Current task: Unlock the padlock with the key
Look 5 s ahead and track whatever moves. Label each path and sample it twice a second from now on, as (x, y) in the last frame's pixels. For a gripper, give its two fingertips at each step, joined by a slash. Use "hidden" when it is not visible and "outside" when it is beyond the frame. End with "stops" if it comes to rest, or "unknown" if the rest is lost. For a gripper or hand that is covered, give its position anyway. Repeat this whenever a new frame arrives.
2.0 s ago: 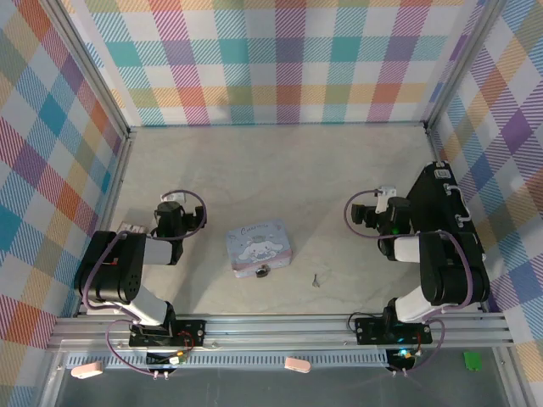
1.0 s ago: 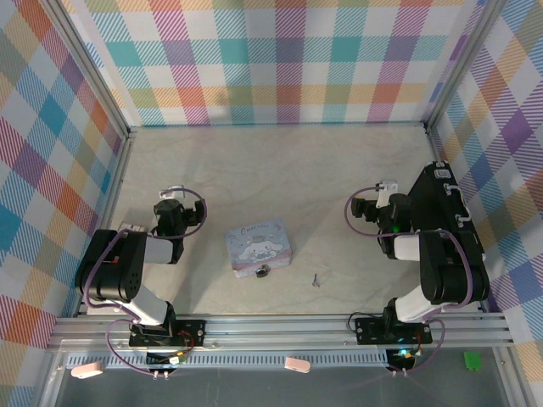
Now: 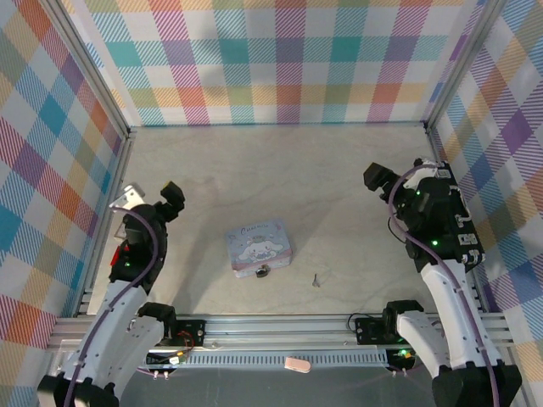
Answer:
small silver key: (316, 282) (316, 282) (316, 282) hidden hidden hidden hidden (294, 239) (282, 226) (269, 221) (263, 220)
robot's left gripper: (142, 203)/(168, 185) (173, 234)/(197, 219) (186, 239)/(211, 231) (186, 237)/(211, 231) (187, 238)/(212, 231) (189, 236)/(213, 231) (189, 235)/(213, 230) (200, 234)/(223, 228) (236, 216)/(256, 216) (249, 213)/(260, 213) (254, 213)/(262, 214)
robot's right gripper: (372, 165)/(396, 177) (330, 225)/(352, 239) (319, 274)/(338, 287) (313, 285)/(325, 296) (311, 280)/(318, 289) (315, 285)/(318, 289) (319, 283)/(319, 283) (312, 259)/(312, 259) (289, 225)/(289, 225) (274, 220)/(274, 220) (268, 222)/(269, 222)

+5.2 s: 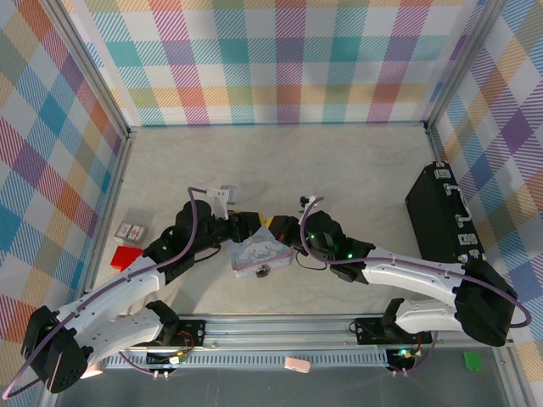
small silver key: (262, 220) (261, 219) (260, 218) (263, 215) (272, 216) (277, 218) (278, 219) (279, 217) (286, 219) (306, 237) (307, 237)
robot's left gripper: (254, 215)/(262, 216) (259, 219)/(263, 220) (261, 218)/(261, 218) (260, 212)/(260, 213) (271, 214)/(271, 214) (275, 216)/(275, 216) (277, 218)/(278, 218) (277, 217)/(278, 217) (240, 202)/(256, 205) (220, 267)/(241, 269) (246, 275)/(266, 278)
robot's right gripper: (268, 222)/(268, 222) (267, 222)/(267, 222) (266, 220)/(266, 220) (278, 212)/(289, 213) (280, 221)/(284, 211) (279, 225)/(280, 220) (279, 226)/(279, 223) (279, 223)/(279, 223) (293, 221)/(293, 221) (309, 243)/(309, 243) (310, 242)/(310, 242)

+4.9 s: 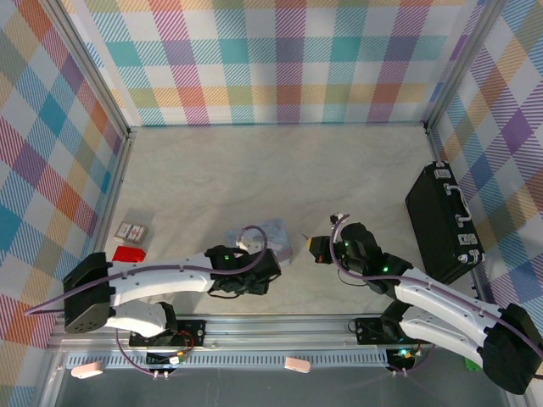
small silver key: (306, 237) (307, 237) (306, 236) (302, 236) (299, 236) (298, 236) (297, 236) (298, 238) (300, 240) (300, 242) (289, 242)
light blue cartoon tin box: (259, 248) (258, 237) (258, 226) (258, 226) (258, 225) (258, 225) (259, 224) (262, 220) (266, 214) (269, 209) (268, 208)
robot's left gripper: (241, 278)/(261, 281) (247, 259)/(266, 261) (247, 246)/(267, 250) (242, 252)/(257, 256) (245, 254)/(257, 258) (251, 251)/(260, 253) (256, 250)/(261, 251) (259, 248)/(262, 249) (269, 238)/(272, 238) (261, 233)/(264, 232) (260, 229)/(262, 227)
robot's right gripper: (309, 242)/(309, 242) (310, 242)/(310, 242) (309, 240)/(309, 240) (305, 241)/(305, 241) (302, 241)/(302, 241) (300, 241)/(300, 241) (300, 241)/(300, 241) (303, 242)/(304, 242) (304, 243)/(304, 243) (302, 247)/(303, 247) (284, 250)/(284, 250)

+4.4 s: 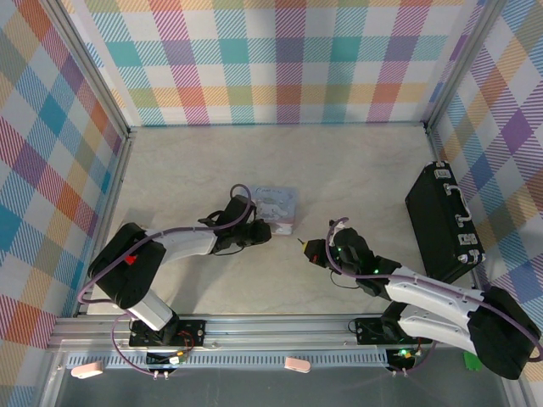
small silver key: (302, 242) (291, 242) (280, 242) (273, 242) (273, 240) (273, 239) stops
robot's left gripper: (266, 234)/(268, 233) (259, 229)/(262, 227) (263, 228)/(265, 226) (263, 227)/(266, 225) stops
robot's right gripper: (304, 247)/(304, 247) (287, 252)/(287, 252) (278, 247)/(278, 247) (274, 244)/(274, 244) (273, 242)/(273, 242) (275, 239)/(275, 239) (275, 239)/(275, 239) stops

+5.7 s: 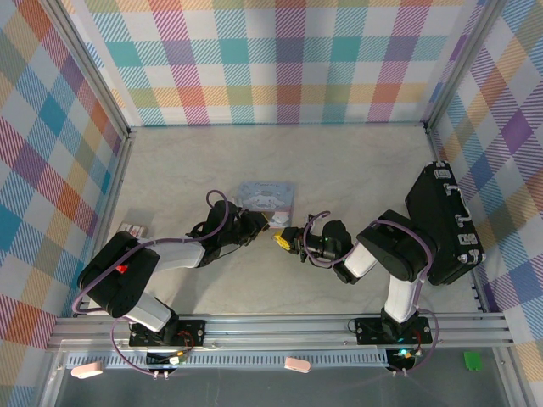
small silver key: (271, 233) (271, 233) (271, 231) (271, 230) (271, 230) (271, 231) (280, 232) (285, 236) (289, 241) (288, 245) (271, 255)
robot's left gripper: (267, 223)/(269, 221) (267, 223)/(269, 221) (267, 220)/(269, 218) (268, 219)/(270, 217) (270, 219)/(271, 217) (275, 220)/(277, 218) (278, 225)/(280, 223) (271, 226)/(273, 224) (266, 239)/(269, 239) (249, 249)/(260, 248) (255, 241)/(262, 246)
robot's right gripper: (276, 235)/(276, 235) (276, 235)/(276, 235) (274, 233)/(274, 233) (275, 232)/(275, 232) (275, 233)/(275, 233) (274, 233)/(274, 233) (285, 232)/(285, 232) (288, 233)/(288, 233) (290, 247)/(290, 247) (289, 252)/(290, 252) (275, 261)/(275, 261)

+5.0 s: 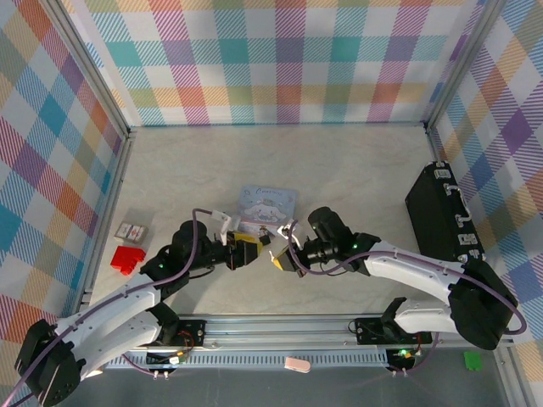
small silver key: (271, 255) (268, 254) (267, 253) (270, 244) (272, 233) (275, 226) (276, 224) stops
robot's left gripper: (254, 240)/(262, 245) (268, 248)/(271, 251) (271, 250)/(271, 251) (268, 236)/(268, 236) (269, 225)/(269, 225) (272, 222)/(272, 222) (274, 220)/(274, 220) (276, 220)/(277, 220) stops
robot's right gripper: (275, 261)/(275, 261) (270, 260)/(271, 260) (269, 260)/(269, 260) (278, 245)/(282, 240) (276, 238)/(278, 232) (277, 235)/(279, 229) (278, 232)/(280, 226) (280, 228)/(283, 224) (276, 230)/(277, 228) (279, 228)/(280, 225) (279, 226)/(280, 225)

